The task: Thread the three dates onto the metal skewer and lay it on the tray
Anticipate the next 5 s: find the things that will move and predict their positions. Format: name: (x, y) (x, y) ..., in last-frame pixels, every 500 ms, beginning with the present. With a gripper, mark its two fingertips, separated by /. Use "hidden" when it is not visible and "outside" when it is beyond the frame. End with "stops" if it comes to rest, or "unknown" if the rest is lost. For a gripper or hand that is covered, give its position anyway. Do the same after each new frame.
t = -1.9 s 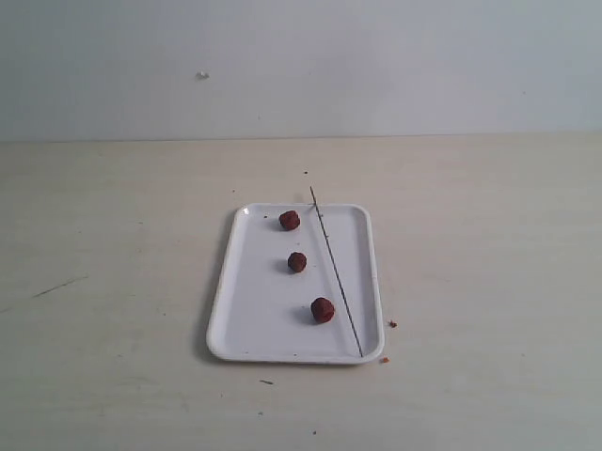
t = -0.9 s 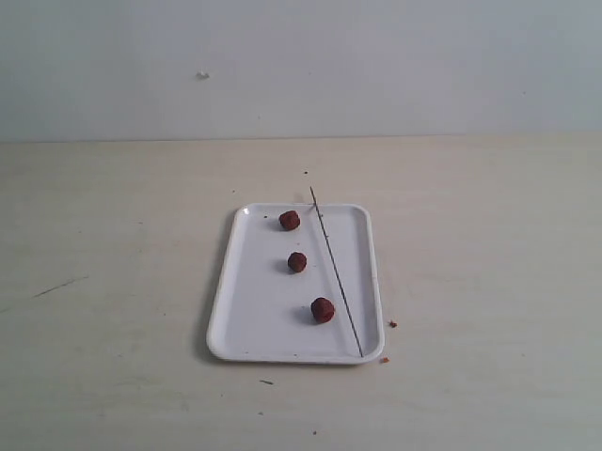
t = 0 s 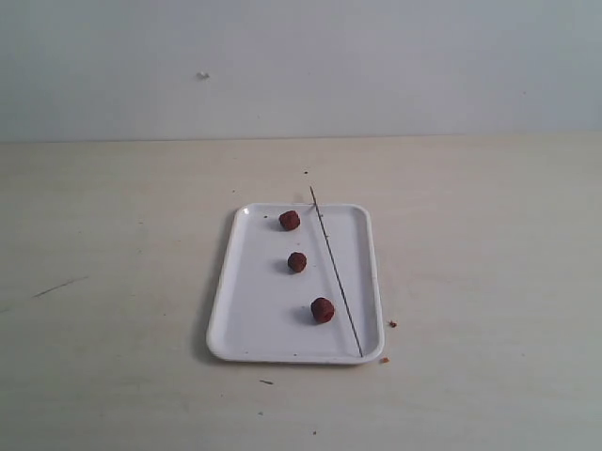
thin metal skewer: (336, 272) (336, 272) (336, 272) (336, 272) (336, 272) (336, 272) (336, 272) (336, 272) (333, 272) (362, 208) (415, 205)
robot's right gripper: outside (428, 250)/(429, 250) (347, 305)/(371, 296) (336, 320)/(365, 308) (334, 329)/(364, 319) (336, 329)/(359, 322) (334, 334)/(356, 328) (334, 334)/(357, 329) (348, 335)/(350, 335) (387, 273)/(389, 272) (472, 257)/(474, 256)

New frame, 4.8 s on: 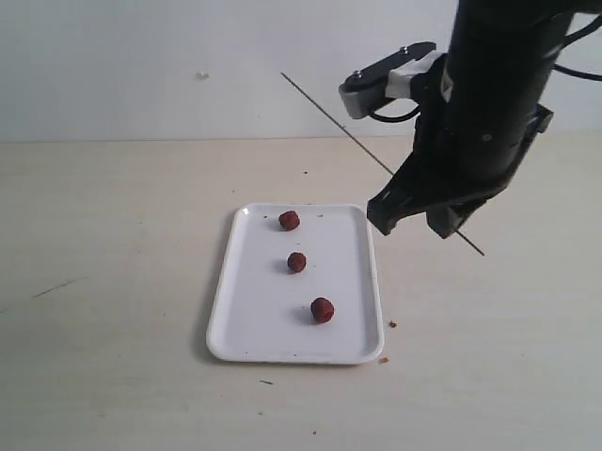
thin metal skewer: (382, 163) (456, 251) (491, 294) (475, 253) (480, 187) (520, 200) (515, 212) (513, 216) stops
robot's left gripper: outside outside outside outside (209, 194)/(224, 231) (334, 268)/(290, 317) (349, 269)/(303, 311) (356, 287)/(310, 323) (352, 294)/(315, 322) (346, 299)/(320, 318) (342, 301)/(324, 316)
robot's right gripper: (438, 229)/(440, 228) (541, 365)/(543, 363) (581, 355)/(582, 353) (557, 347)/(559, 346) (549, 247)/(551, 246) (567, 276)/(569, 275) (566, 277)/(568, 276) stops

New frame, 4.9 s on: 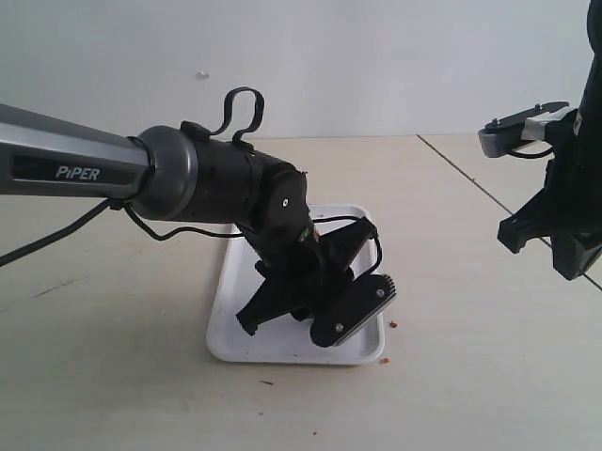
thin metal skewer: (512, 215) (513, 216) (452, 241) (452, 249) (451, 258) (450, 267) (450, 268) (451, 269) (447, 266) (435, 263) (430, 260)
robot's left gripper: (344, 300)/(322, 317) (349, 288)/(328, 306) (305, 177)/(293, 200) (299, 181)/(287, 204) (299, 182)/(286, 205) (295, 193)/(282, 215) (301, 193)/(288, 216) (332, 202)/(317, 224) (381, 226)/(367, 251) (412, 239)/(397, 266) (417, 229)/(392, 275)
robot's right gripper: (563, 273)/(565, 272) (565, 276)/(567, 275) (506, 301)/(508, 300) (511, 324)/(512, 323) (522, 320)/(523, 319) (523, 316)/(524, 314) (523, 316)/(524, 314) (524, 316)/(524, 315) (518, 312)/(519, 310) (491, 304)/(492, 303) (490, 303)/(491, 302)

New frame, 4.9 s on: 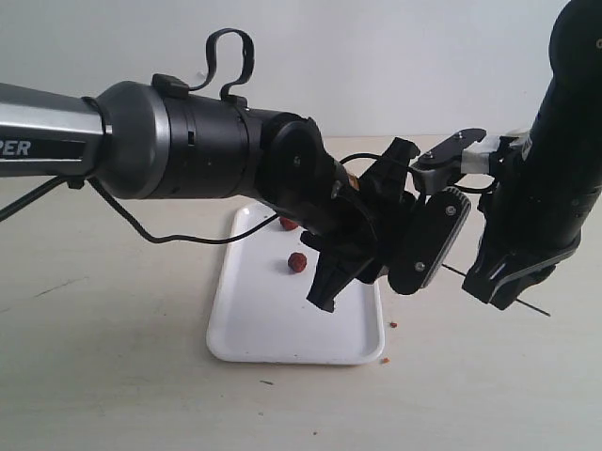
thin metal skewer: (430, 261) (430, 254) (439, 225) (435, 126) (445, 114) (454, 103) (460, 96) (459, 97) (459, 97) (459, 97) (457, 120)
dark red date: hidden hidden (406, 206) (428, 116) (438, 104) (448, 93) (454, 87) (452, 87) (451, 87) (451, 87) (450, 111)
dark red date: (297, 262) (297, 262) (297, 262) (297, 262) (297, 262) (297, 262) (297, 262) (297, 262) (297, 262) (307, 228) hidden
robot's left gripper: (415, 232)/(393, 271) (411, 211)/(384, 271) (360, 176)/(343, 234) (323, 175)/(311, 231) (303, 217)/(270, 264) (306, 227)/(272, 268) (313, 234)/(284, 276) (313, 240)/(285, 280) (306, 254)/(293, 271) (312, 234)/(302, 252) (311, 154)/(322, 169)
robot's right gripper: (490, 303)/(491, 302) (487, 301)/(488, 299) (484, 268)/(485, 267) (467, 196)/(469, 196) (484, 172)/(486, 171) (489, 168)/(490, 168) (489, 168)/(490, 168) (488, 168)/(490, 168) (488, 168)/(490, 168) (488, 168)/(489, 167) (483, 175)/(485, 175)

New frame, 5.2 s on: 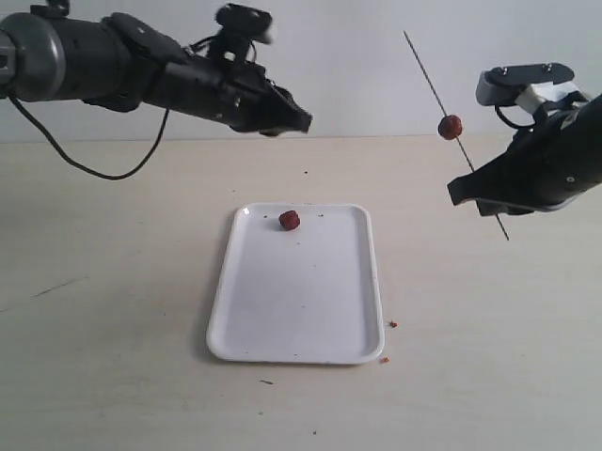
thin metal skewer: (456, 135) (373, 195) (371, 185) (375, 182) (369, 140) (373, 113) (384, 111) (407, 116) (416, 130) (417, 134) (416, 135)
dark red date: (450, 127) (365, 186) (364, 178) (366, 169) (364, 131) (372, 111) (382, 111) (406, 116) (415, 130) (416, 134) (415, 135)
dark red date: hidden (287, 55) (291, 64) (309, 71) hidden hidden (374, 92) (397, 99) (405, 114) (406, 118) (405, 119)
robot's left gripper: (291, 113)/(307, 118) (286, 61)/(298, 46) (290, 67)/(302, 53) (310, 75)/(323, 62) (339, 85)/(354, 73) (356, 98)/(377, 85) (347, 95)/(382, 83) (328, 108)/(359, 121) (272, 163)/(301, 193) (275, 188)/(305, 215) (280, 201)/(304, 231)
robot's right gripper: (481, 209)/(483, 209) (407, 274)/(408, 274) (403, 266)/(404, 266) (401, 261)/(402, 260) (389, 219)/(390, 219) (394, 186)/(395, 186) (397, 186)/(399, 186) (432, 186)/(434, 186) (449, 200)/(450, 199) stops

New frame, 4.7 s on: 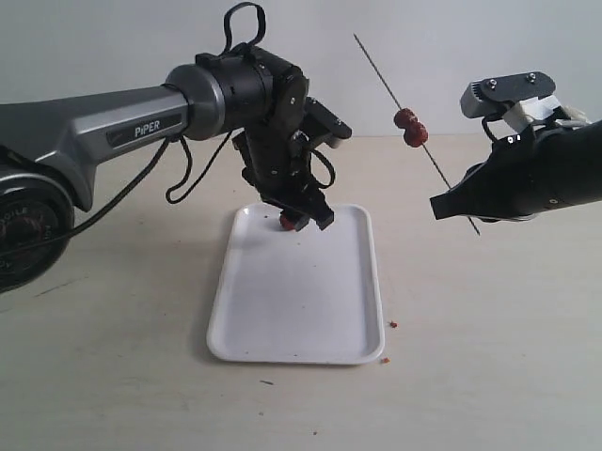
thin metal skewer: (417, 134) (416, 135) (415, 136) (414, 137) (411, 140) (401, 165) (396, 189) (398, 208) (408, 211) (404, 206) (404, 203)
dark red date: (416, 134) (415, 135) (414, 136) (413, 137) (409, 141) (399, 164) (393, 187) (394, 204) (404, 207) (402, 203) (401, 200)
dark red date: (405, 118) (404, 119) (404, 120) (402, 121) (399, 125) (389, 148) (383, 171) (384, 188) (394, 189) (391, 185) (391, 182)
dark red date: (290, 220) hidden hidden hidden hidden (324, 151) (333, 111) (339, 85) stops
robot's left gripper: (273, 198)/(302, 225) (284, 196)/(308, 226) (281, 200)/(301, 232) (285, 208)/(298, 229) (288, 200)/(304, 215) (324, 133)/(346, 126) (330, 76)/(347, 59) (332, 82)/(349, 66) stops
robot's right gripper: (447, 202)/(448, 202) (446, 203)/(448, 202) (445, 204)/(447, 203) (445, 204)/(446, 204) (443, 207)/(444, 206) (459, 231)/(460, 231) (424, 284)/(426, 284) (415, 271)/(416, 271) (437, 268)/(439, 268) (430, 284)/(431, 284) (434, 273)/(436, 273)

